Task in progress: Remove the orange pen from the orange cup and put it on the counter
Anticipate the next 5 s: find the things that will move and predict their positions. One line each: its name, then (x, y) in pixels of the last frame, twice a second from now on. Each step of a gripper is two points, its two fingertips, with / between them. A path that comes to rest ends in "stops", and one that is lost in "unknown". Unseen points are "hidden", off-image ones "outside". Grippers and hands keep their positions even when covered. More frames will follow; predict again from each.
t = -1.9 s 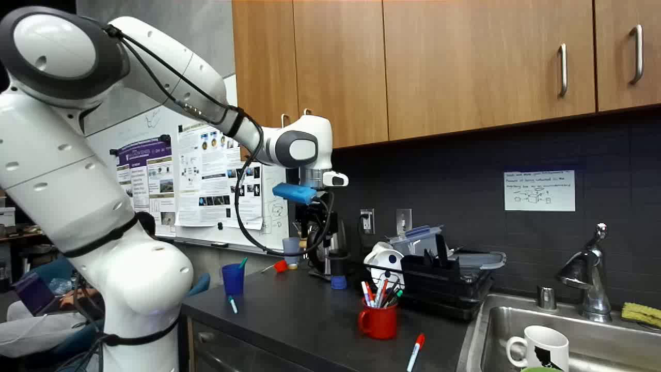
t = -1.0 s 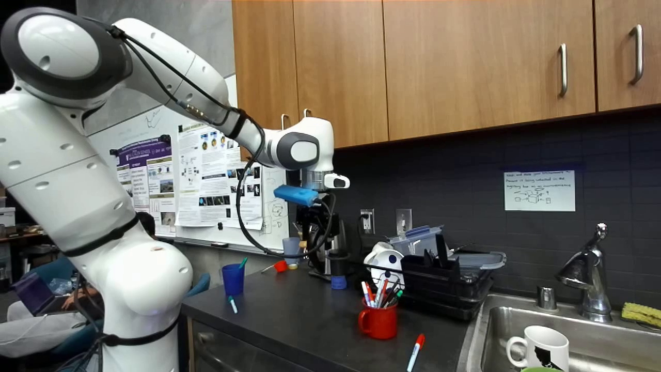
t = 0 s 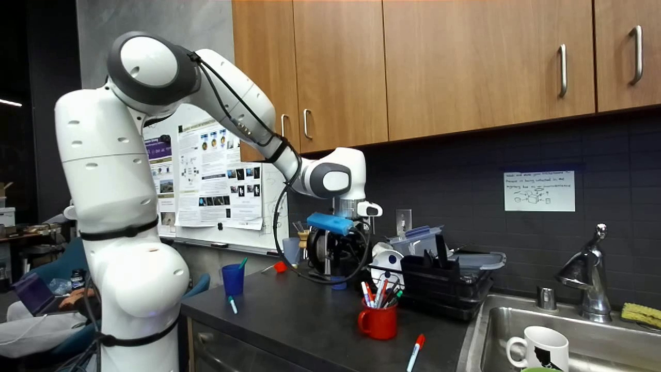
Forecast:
white pen with orange cap: (370, 305) (370, 305) (370, 305) (370, 305) (369, 305) (365, 304) (357, 301) (354, 298) (350, 282) (342, 255) (304, 242)
orange mug: (379, 320) (379, 320) (379, 320) (379, 320) (378, 320) (373, 320) (357, 318) (350, 317) stops
gripper: (359, 277)/(337, 268) (372, 284)/(349, 274) (377, 289)/(354, 279) (378, 290)/(355, 280) (378, 290)/(355, 281) (371, 292)/(360, 287) (368, 289)/(365, 287) (368, 285)/(366, 285) (371, 269)/(369, 268) (356, 237)/(353, 237) (317, 226)/(314, 225)

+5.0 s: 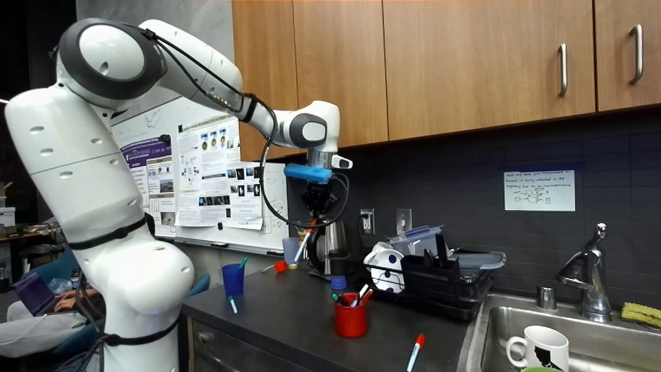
white pen with orange cap: (304, 242) (275, 260) (254, 281) (246, 285) (255, 290) (266, 296) (271, 299) stops
gripper: (317, 226)/(314, 225) (287, 244)/(285, 244) (268, 263)/(265, 263) (257, 266)/(254, 266) (261, 268)/(259, 268) (270, 268)/(261, 268) (285, 264)/(265, 263) (308, 259)/(284, 257) (305, 245)/(281, 242) (303, 239)/(278, 237) (294, 239)/(270, 238)

